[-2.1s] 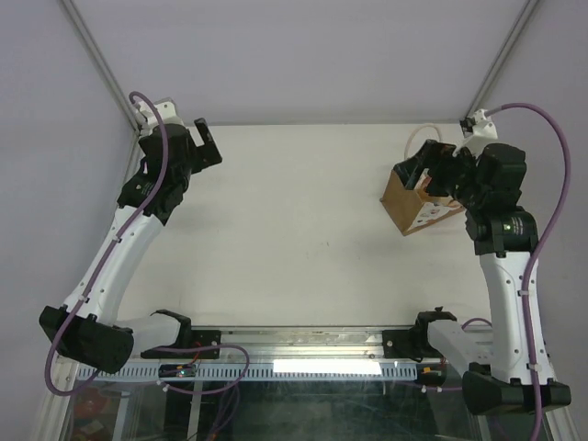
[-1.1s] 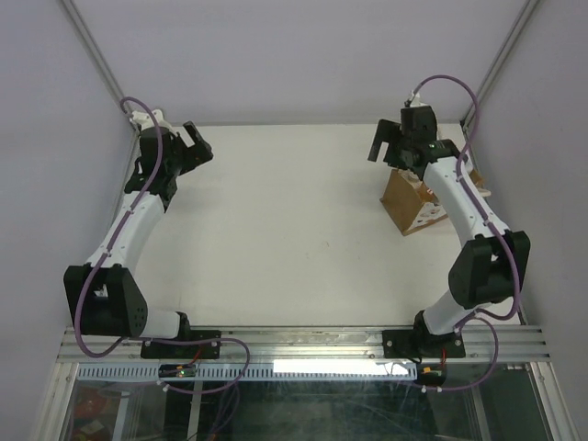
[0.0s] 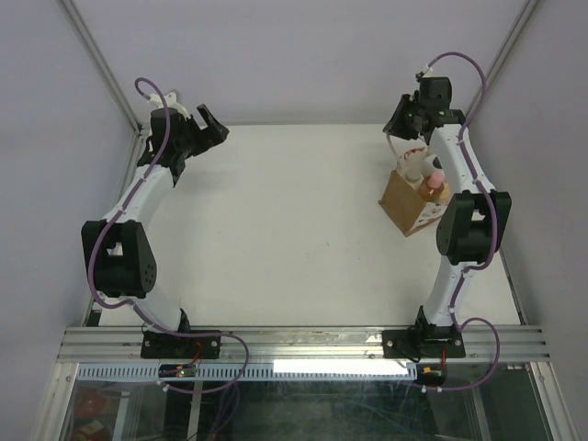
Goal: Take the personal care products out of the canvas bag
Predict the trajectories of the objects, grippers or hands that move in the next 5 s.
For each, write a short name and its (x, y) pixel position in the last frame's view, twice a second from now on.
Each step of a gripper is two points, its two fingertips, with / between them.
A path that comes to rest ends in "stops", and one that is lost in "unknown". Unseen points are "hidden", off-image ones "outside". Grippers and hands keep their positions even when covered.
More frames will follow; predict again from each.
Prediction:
brown canvas bag: (421, 194) (414, 196) (384, 192) (356, 198) stops
orange bottle with pink cap: (428, 194) (425, 196) hidden hidden hidden (372, 196) stops
cream round bottle: (410, 185) (405, 189) hidden hidden hidden (356, 210) stops
white bottle with dark cap: (424, 170) hidden hidden hidden hidden (345, 188) stops
white bottle with dark cap: (433, 170) hidden hidden (335, 175) stops
robot's left gripper: (201, 142)/(226, 130) (213, 147)/(235, 132) (243, 156)/(263, 141) (265, 175)/(283, 160) (283, 180)/(301, 166) (310, 180)/(329, 169) (316, 192)/(327, 188) (320, 192)/(322, 191) (321, 192)/(322, 191) (323, 194)/(324, 194) (325, 194)/(326, 194)
robot's right gripper: (384, 130)/(387, 131) (354, 157)/(356, 158) (323, 190)/(325, 190) (309, 219)/(315, 216) (334, 192)/(357, 185) (359, 175)/(384, 173) (364, 181)/(383, 178) (368, 181)/(384, 179) (365, 183)/(385, 180) (369, 176)/(388, 174) (368, 177)/(379, 174)

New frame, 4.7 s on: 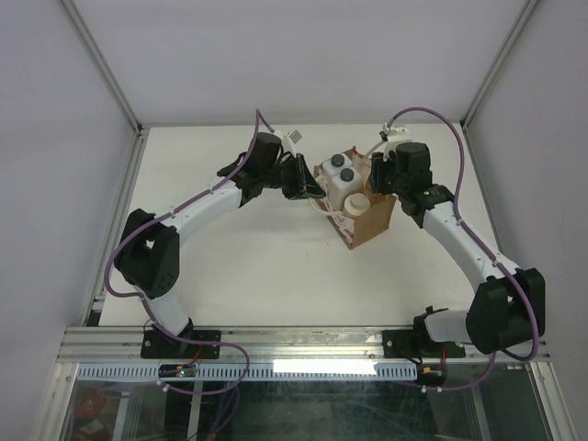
orange bottle with pink cap: (372, 196) (372, 196) (373, 195) (375, 192) (376, 188) (380, 180) (392, 169) (417, 166) (431, 168) stops
robot's right gripper: (370, 177)/(381, 175) (367, 177)/(379, 174) (370, 177)/(379, 174) (372, 177)/(381, 175) (372, 169)/(381, 168) (379, 149)/(390, 149) (395, 132)/(406, 133) (429, 126)/(440, 128) (443, 135)/(454, 137) (435, 138)/(445, 140) (431, 140)/(444, 142)

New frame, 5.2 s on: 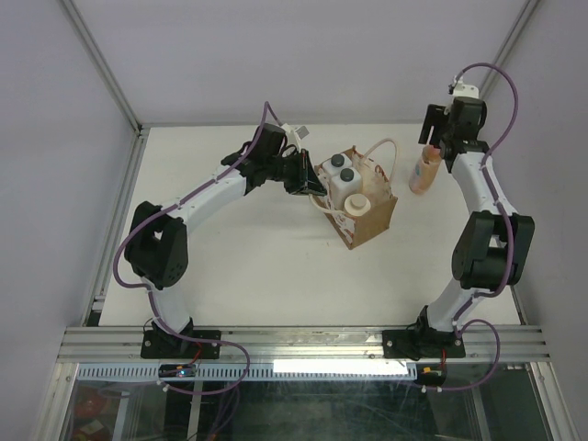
beige tube: (364, 180) (364, 180) (364, 180) (364, 180) (364, 180) (362, 175) (363, 169) (368, 160) (402, 164) (432, 187) (430, 191)
robot's right gripper: (427, 133)/(452, 136) (412, 144)/(436, 150) (362, 177)/(380, 176) (365, 183)/(376, 183) (362, 186)/(371, 185) (361, 184)/(369, 183) (361, 180)/(362, 180) (373, 160)/(373, 160) (412, 166)/(412, 166) (442, 185)/(442, 185) (435, 187)/(435, 187)

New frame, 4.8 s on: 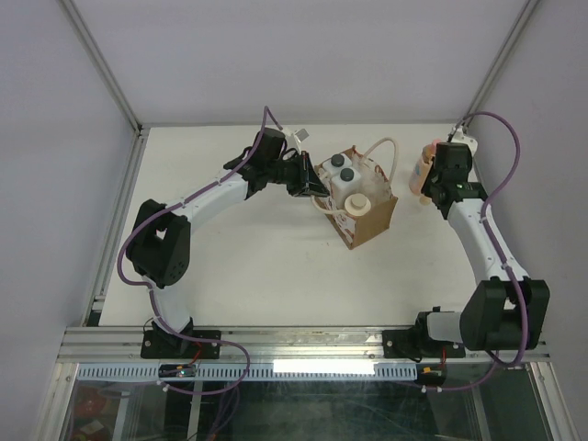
robot's left gripper: (328, 193)/(329, 193) (328, 195)/(329, 194) (329, 194)/(330, 193) (328, 195)/(329, 194) (324, 207)/(324, 207) stops
robot's right gripper: (435, 187)/(435, 187) (433, 189)/(433, 189) (432, 192)/(433, 192) (423, 186)/(445, 193) (409, 198)/(431, 205) (350, 199)/(373, 194) (347, 207)/(368, 201) (348, 204)/(364, 198) stops

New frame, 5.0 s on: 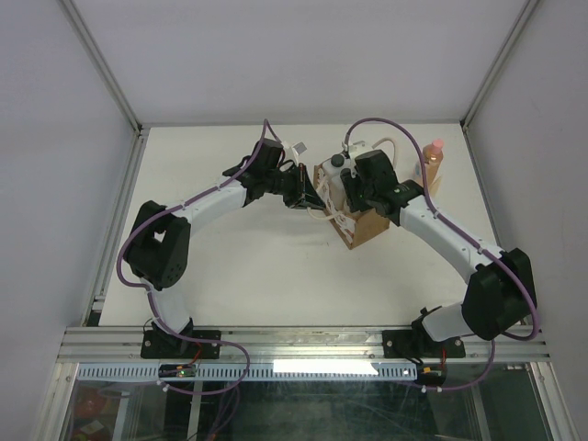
cream round bottle: (356, 210) (358, 206) (361, 199) (366, 194) (390, 186) (417, 190) (431, 203) (439, 213) stops
robot's right gripper: (351, 201)/(362, 197) (353, 200)/(365, 196) (356, 192)/(368, 189) (364, 175)/(377, 173) (389, 160)/(404, 160) (431, 170)/(446, 173) (449, 198)/(461, 202) (447, 193)/(459, 198) (445, 193)/(457, 198) (438, 182)/(460, 190) (360, 193)/(386, 187)

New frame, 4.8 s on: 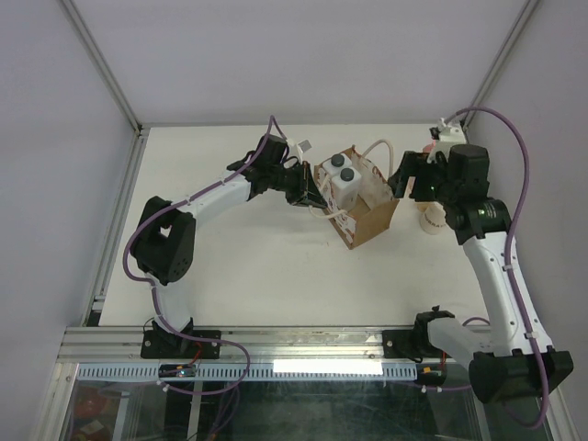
white bottle with dark cap: (345, 188) (345, 188) (345, 188) (345, 188) (345, 188) (346, 189) (351, 188) (375, 187) (410, 207) (432, 234) (432, 229)
robot's right gripper: (389, 181)/(415, 180) (345, 201)/(373, 194) (341, 194)/(367, 185) (334, 195)/(358, 185) (332, 194)/(354, 183) (334, 192)/(353, 183) (340, 187)/(362, 178) (364, 175)/(391, 169) (409, 194)/(441, 193) (426, 220)/(454, 226) (430, 218)/(456, 226)

